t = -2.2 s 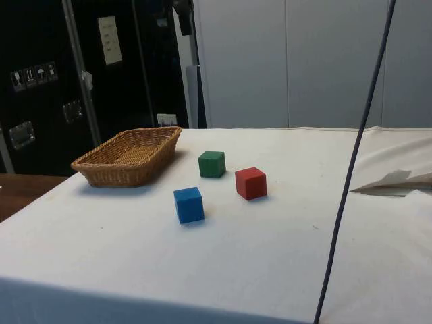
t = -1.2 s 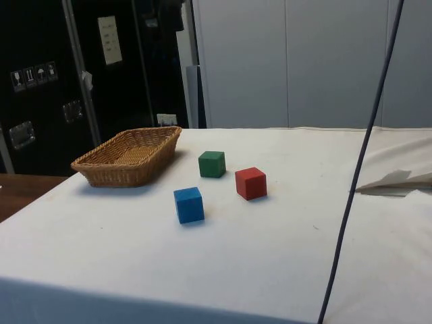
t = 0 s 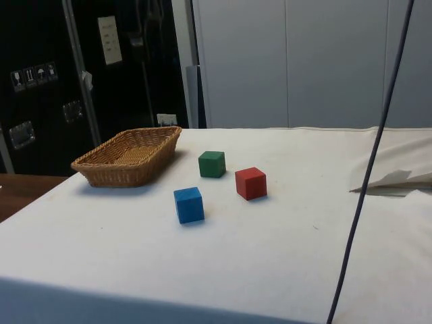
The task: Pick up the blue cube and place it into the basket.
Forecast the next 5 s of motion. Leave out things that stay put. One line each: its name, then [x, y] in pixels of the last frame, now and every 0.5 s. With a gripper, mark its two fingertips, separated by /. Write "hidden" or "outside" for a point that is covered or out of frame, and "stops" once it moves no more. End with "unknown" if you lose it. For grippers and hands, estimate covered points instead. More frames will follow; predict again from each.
black robot gripper: [138, 56]/[156, 52] [142, 70]/[152, 66] [149, 96]/[151, 87] [158, 124]/[154, 112] [167, 149]/[159, 134] [181, 169]/[169, 153] [189, 182]/[176, 166] [188, 194]/[178, 177] [189, 210]/[180, 192] [191, 219]/[184, 200] [191, 219]/[185, 203]

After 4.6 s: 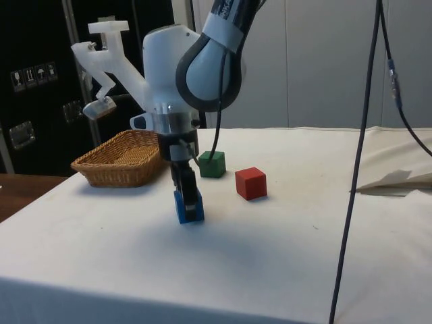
blue cube: [189, 205] [188, 204] [186, 182] [183, 159] [181, 141] [175, 126] [160, 117] [144, 115] [147, 120] [142, 119] [144, 124]
black robot gripper: [192, 220]/[184, 201] [191, 219]/[186, 204] [188, 197]/[183, 183] [186, 173]/[181, 161] [183, 156]/[178, 145] [176, 140]/[173, 130] [161, 131]/[159, 121] [144, 128]/[145, 119] [146, 134]/[149, 124] [140, 132]/[145, 123] [142, 137]/[147, 127]

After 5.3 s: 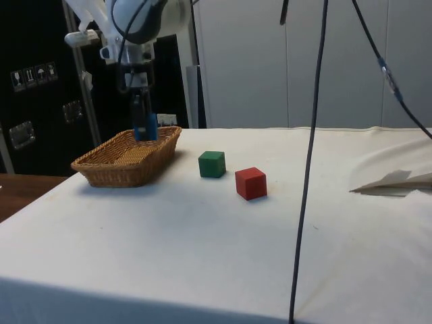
blue cube: [145, 127] [141, 124] [136, 127] [142, 136] [145, 143] [143, 145] [142, 147] stops
black robot gripper: [142, 139]/[149, 130] [137, 135]/[146, 127] [132, 138]/[141, 130] [138, 147]/[148, 138] [140, 155]/[151, 145] [137, 157]/[149, 146] [135, 157]/[149, 145] [133, 150]/[147, 137] [131, 129]/[144, 117] [132, 107]/[146, 97] [134, 85]/[150, 77]

